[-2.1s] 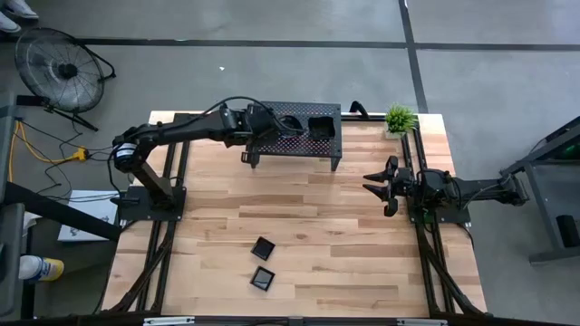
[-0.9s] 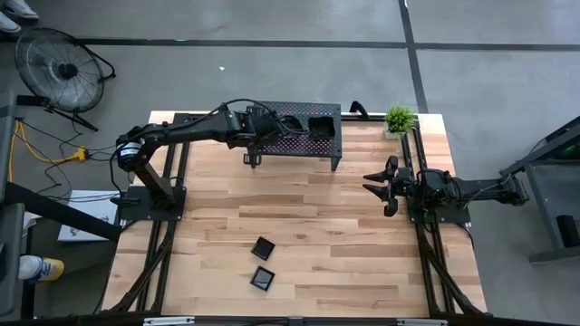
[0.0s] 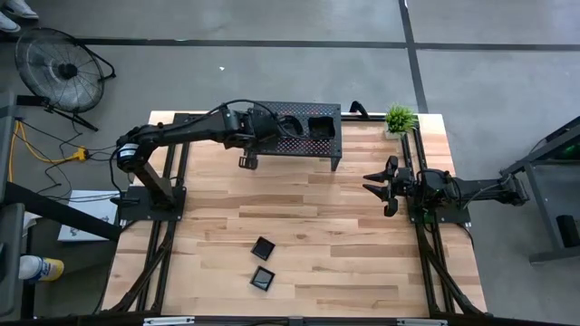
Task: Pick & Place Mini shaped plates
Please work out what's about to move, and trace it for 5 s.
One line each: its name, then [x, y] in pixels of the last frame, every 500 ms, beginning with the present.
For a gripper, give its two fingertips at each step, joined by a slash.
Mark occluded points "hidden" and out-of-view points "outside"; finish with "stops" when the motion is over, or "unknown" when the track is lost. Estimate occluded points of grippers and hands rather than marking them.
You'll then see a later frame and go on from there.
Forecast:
robot's left gripper: [259, 137]/[259, 138] [260, 137]/[260, 138] [261, 132]/[261, 132] [263, 141]/[263, 141] [265, 141]/[265, 141] [264, 138]/[264, 138] [262, 135]/[262, 135] [262, 137]/[262, 137] [263, 129]/[263, 129] [260, 136]/[260, 136] [267, 148]/[266, 150]

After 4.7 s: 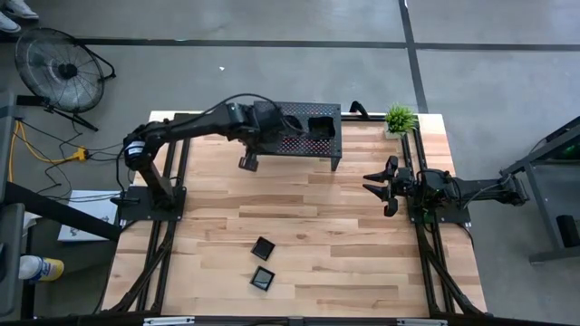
robot's left gripper: [263, 145]/[263, 145] [268, 146]/[265, 153] [269, 145]/[268, 153] [262, 148]/[262, 155] [267, 146]/[266, 153] [265, 143]/[265, 151] [267, 146]/[267, 152] [266, 150]/[266, 150] [261, 154]/[261, 154] [256, 135]/[256, 135] [258, 124]/[258, 124]

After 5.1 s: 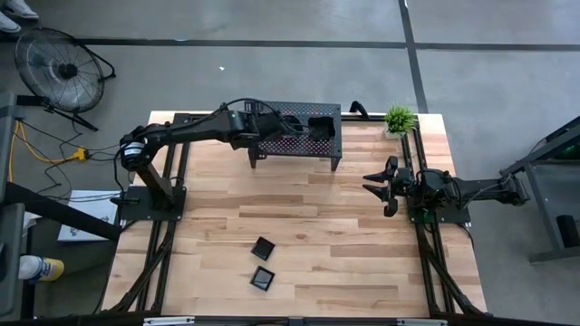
robot's left gripper: [261, 125]/[261, 125] [259, 126]/[259, 126] [259, 126]/[259, 127] [262, 127]/[262, 135] [260, 158]/[259, 166] [255, 221]/[252, 229] [259, 252]/[256, 260] [259, 251]/[257, 259] [260, 252]/[257, 259] [261, 252]/[259, 255] [262, 255]/[262, 255]

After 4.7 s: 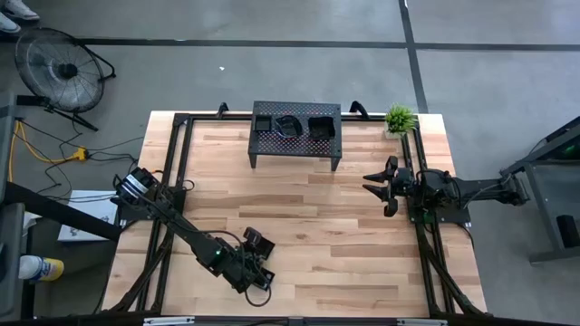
small black square plate: [263, 248] [268, 233] [274, 219] [270, 183] [261, 138] [254, 118] [249, 109] [250, 109] [252, 110] [254, 111] hidden
robot's left gripper: [260, 253]/[260, 255] [267, 256]/[267, 256] [273, 234]/[273, 234] [269, 189]/[269, 189] [263, 146]/[263, 147] [260, 129]/[260, 130] [260, 127]/[260, 128] [262, 123]/[262, 123] [261, 123]/[261, 123] stops

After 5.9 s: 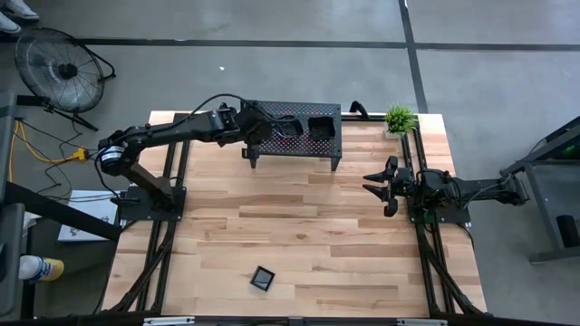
robot's left gripper: [261, 122]/[261, 129] [257, 145]/[256, 152] [256, 198]/[254, 205] [245, 242]/[242, 249] [252, 267]/[249, 274] [260, 287]/[256, 294] [260, 287]/[256, 294] [260, 284]/[256, 290] [262, 283]/[258, 289] stops

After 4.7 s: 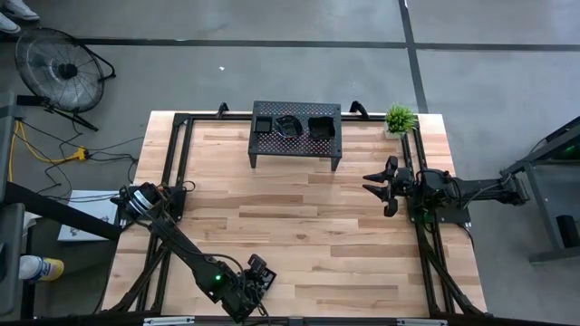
small black square plate: [265, 278] [266, 277] [267, 276] [267, 266] [266, 241] [265, 204] [265, 164] [265, 124] [259, 105] [255, 107] [254, 109]
robot's left gripper: [261, 285]/[260, 286] [261, 285]/[261, 285] [263, 283]/[263, 283] [262, 276]/[262, 276] [266, 257]/[265, 257] [261, 207]/[261, 207] [256, 160]/[256, 160] [272, 137]/[272, 137] [269, 121]/[269, 121] [263, 122]/[263, 122] [261, 125]/[261, 125]

